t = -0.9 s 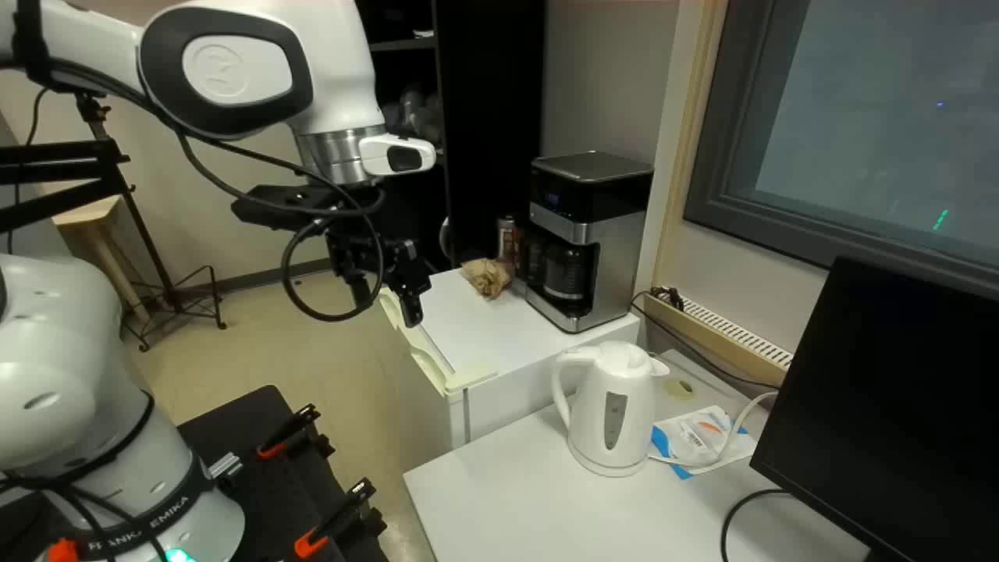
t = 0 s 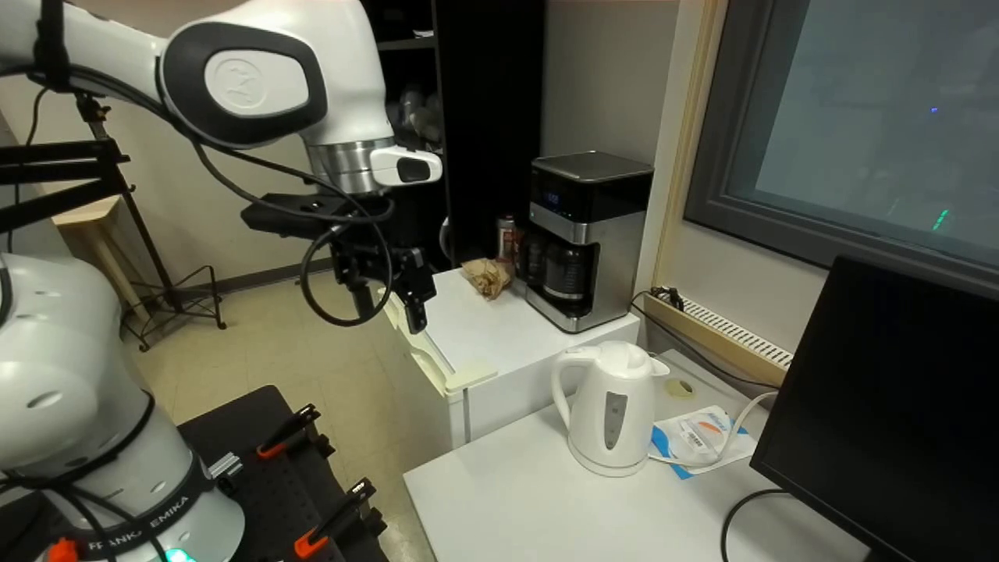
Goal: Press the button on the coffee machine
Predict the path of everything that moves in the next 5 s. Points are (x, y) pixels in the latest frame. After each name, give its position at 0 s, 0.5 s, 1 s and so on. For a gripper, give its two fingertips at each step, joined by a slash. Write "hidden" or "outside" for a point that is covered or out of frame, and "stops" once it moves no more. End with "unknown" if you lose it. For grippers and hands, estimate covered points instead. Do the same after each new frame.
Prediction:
gripper: (420, 330)/(373, 317) (469, 326)/(413, 323) (506, 318)/(450, 326) (528, 295)/(489, 311) (539, 272)/(532, 280) (537, 251)/(537, 251) (536, 231)/(536, 232) (544, 225)/(544, 226) (551, 223)/(551, 223) stops

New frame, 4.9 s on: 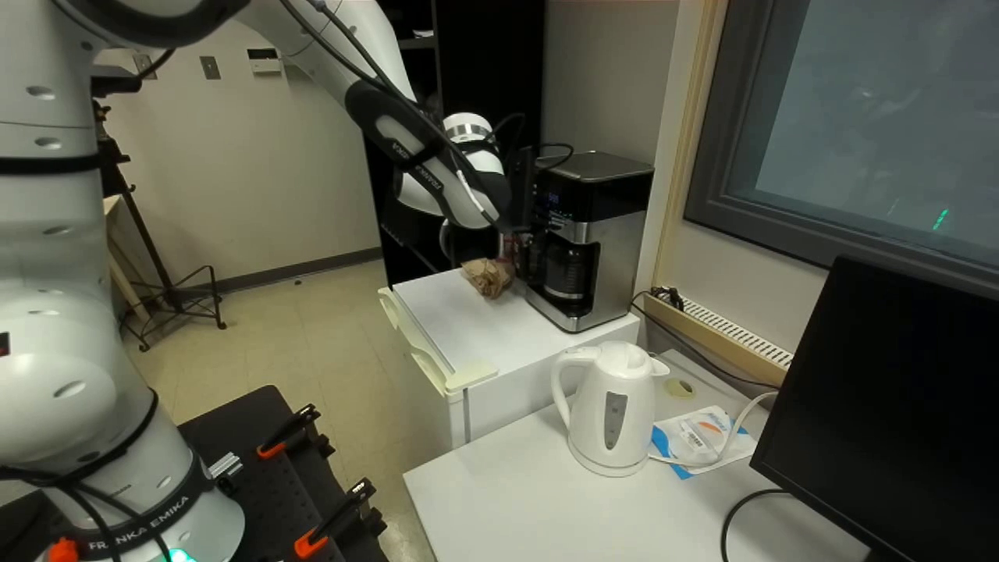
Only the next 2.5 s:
gripper: (559, 225)/(559, 225) (554, 229)/(554, 229) (528, 232)/(528, 233) (504, 239)/(504, 240) (489, 245)/(488, 245) (481, 271)/(481, 271)

